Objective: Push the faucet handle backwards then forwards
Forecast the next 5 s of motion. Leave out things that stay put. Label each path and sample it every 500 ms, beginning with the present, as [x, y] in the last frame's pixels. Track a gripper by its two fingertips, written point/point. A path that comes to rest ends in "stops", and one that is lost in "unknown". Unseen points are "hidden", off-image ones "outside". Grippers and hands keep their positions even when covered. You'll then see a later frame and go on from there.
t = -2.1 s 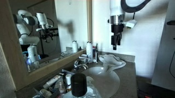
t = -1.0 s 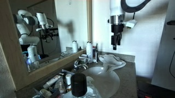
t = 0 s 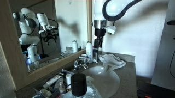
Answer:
gripper: [100, 48]/[97, 52] [93, 51]/[90, 56] [89, 55]/[85, 60] [85, 59]/[82, 63] [83, 60]/[81, 64] [82, 63]/[82, 64] [82, 63]/[81, 63] [79, 61]/[79, 61] [79, 61]/[79, 61] [80, 61]/[79, 61] [80, 58]/[78, 60]

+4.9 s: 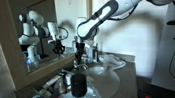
gripper: [80, 60]/[79, 61] [79, 50]/[76, 53] [81, 48]/[77, 52] [82, 51]/[78, 55] [82, 54]/[78, 58] [82, 55]/[78, 59] [81, 58]/[78, 60] [80, 58]/[78, 60] [80, 59]/[79, 60] [82, 59]/[80, 61] [83, 60]/[82, 62]

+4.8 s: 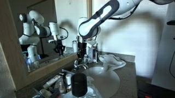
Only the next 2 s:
gripper: [82, 60]/[81, 61] [84, 61]/[82, 62] [88, 62]/[87, 63] [97, 58]/[96, 59] [98, 50]/[96, 52]

